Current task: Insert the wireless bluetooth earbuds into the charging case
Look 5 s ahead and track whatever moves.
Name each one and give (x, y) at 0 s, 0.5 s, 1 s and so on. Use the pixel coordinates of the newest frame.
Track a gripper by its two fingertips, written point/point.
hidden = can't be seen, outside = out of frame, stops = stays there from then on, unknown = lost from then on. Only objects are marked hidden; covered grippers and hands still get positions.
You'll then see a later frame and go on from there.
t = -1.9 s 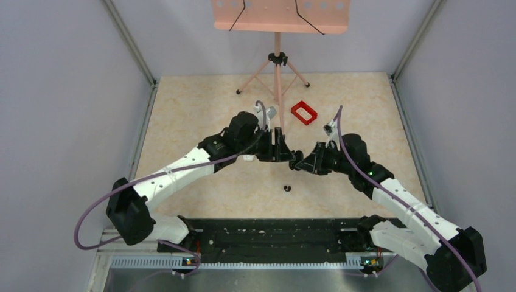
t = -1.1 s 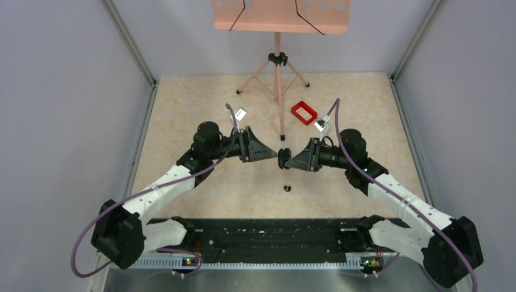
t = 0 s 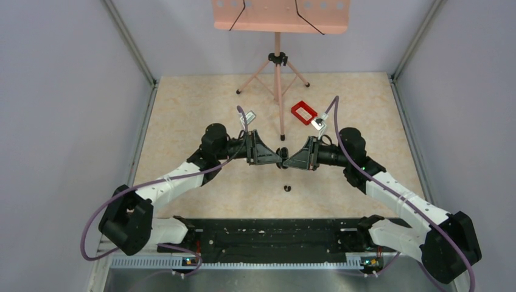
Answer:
black charging case: (282, 158) (282, 158) (282, 158) (282, 158) (282, 158) (282, 158) (282, 158) (282, 158) (281, 158) (276, 158) (266, 157)
robot's left gripper: (281, 160)/(282, 159) (280, 160)/(283, 159) (278, 157)/(282, 157) (280, 160)/(283, 160) (279, 160)/(284, 159) (280, 158)/(283, 158) (280, 158)/(283, 157) (280, 158)/(283, 157) (280, 158)/(282, 157) (275, 158)/(277, 158) (261, 156)/(264, 154)
robot's right gripper: (284, 162)/(285, 162) (284, 162)/(285, 162) (284, 162)/(285, 162) (284, 162)/(285, 162) (285, 163)/(286, 163) (285, 163)/(286, 163) (285, 163)/(286, 163) (285, 163)/(286, 163) (285, 162)/(286, 162) (288, 158)/(296, 157) (296, 190)/(302, 189)

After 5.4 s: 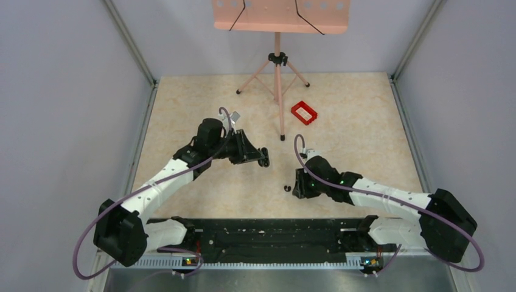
robot's right gripper: (293, 192)/(300, 191) (287, 189)/(296, 187) (299, 184)/(307, 181) (290, 186)/(297, 183) (283, 194)/(287, 192) (283, 193)/(286, 190) (281, 189)/(285, 187) (281, 188)/(285, 186) (281, 185)/(286, 182) (283, 184)/(287, 182) (287, 182)/(288, 181)

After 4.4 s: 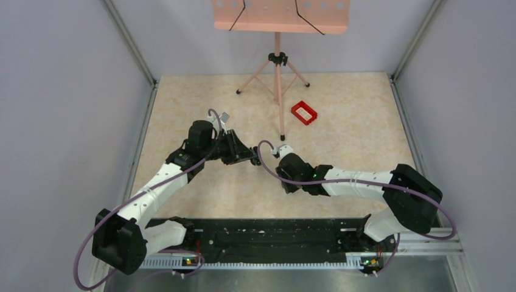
black charging case: (256, 156) (256, 156) (257, 156) (259, 156) (253, 150) (258, 156) (266, 164) (267, 171) (269, 175) (272, 177) (274, 182)
small black earbud: hidden hidden hidden (293, 164) (287, 158) (283, 163) (281, 169) (279, 175) (276, 181) hidden hidden
robot's left gripper: (252, 156)/(255, 155) (252, 156)/(255, 155) (254, 157)/(256, 156) (258, 156)/(260, 155) (252, 150)/(254, 151) (254, 151)/(257, 152) (263, 164)/(265, 164) (266, 170)/(268, 169) (267, 172)/(269, 172) (273, 178)/(275, 180) (273, 181)/(275, 182)
robot's right gripper: (283, 185)/(287, 182) (286, 183)/(288, 181) (289, 180)/(290, 180) (294, 161)/(294, 161) (291, 154)/(291, 154) (285, 160)/(285, 160) (283, 169)/(283, 168) (285, 172)/(285, 172) (278, 182)/(278, 181) (281, 186)/(281, 186) (274, 194)/(274, 193)

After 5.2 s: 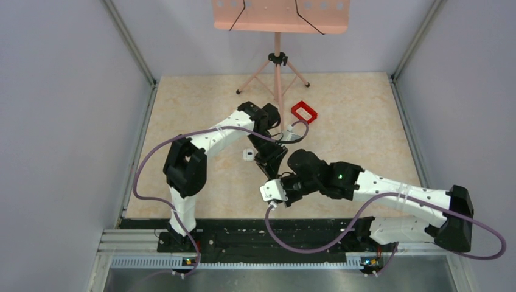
black charging case: (275, 183) (275, 184) (275, 184) (275, 184) (275, 185) (275, 185) (274, 185) (274, 185) (273, 181) (265, 172) (258, 164)
robot's left gripper: (273, 181)/(275, 182) (273, 181)/(275, 182) (273, 181)/(275, 182) (274, 182)/(276, 183) (274, 182)/(276, 183) (273, 182)/(276, 183) (273, 182)/(275, 183) (273, 182)/(275, 183) (271, 180)/(274, 181) (261, 171)/(264, 171) (255, 164)/(259, 164)
robot's right gripper: (273, 195)/(273, 195) (270, 188)/(269, 188) (273, 193)/(273, 193) (274, 190)/(274, 190) (272, 192)/(272, 191) (274, 190)/(274, 190) (274, 193)/(274, 193) (276, 200)/(276, 200) (277, 198)/(277, 194) (283, 198)/(286, 195) (281, 205)/(286, 204)

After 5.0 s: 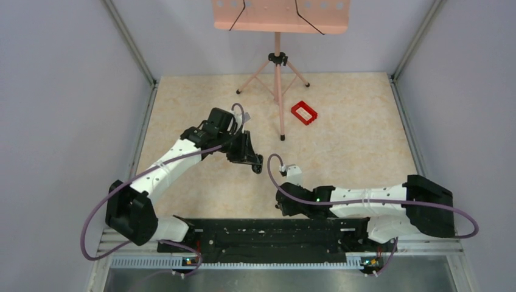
small black earbud: (278, 205) (278, 205) hidden hidden (277, 199) (277, 200) (283, 196) (287, 195) hidden hidden hidden
robot's right gripper: (281, 206)/(286, 204) (279, 205)/(284, 204) (283, 201)/(289, 199) (285, 192)/(293, 190) (283, 197)/(292, 195) (278, 202)/(287, 199) (286, 197)/(293, 194) (291, 186)/(299, 185) (285, 195)/(290, 192) (286, 195)/(290, 192) (289, 184)/(293, 183)

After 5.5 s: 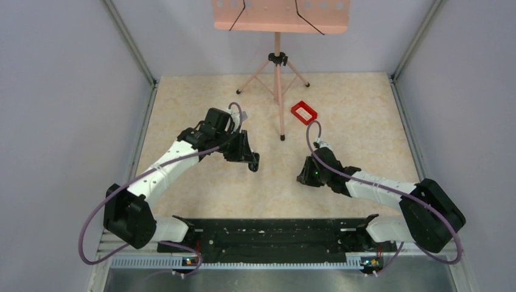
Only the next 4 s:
robot's right gripper: (298, 179)/(302, 179) (304, 177)/(310, 179) (308, 173)/(313, 175) (309, 172)/(315, 176) (305, 177)/(311, 182) (303, 176)/(309, 180) (302, 167)/(308, 171) stops

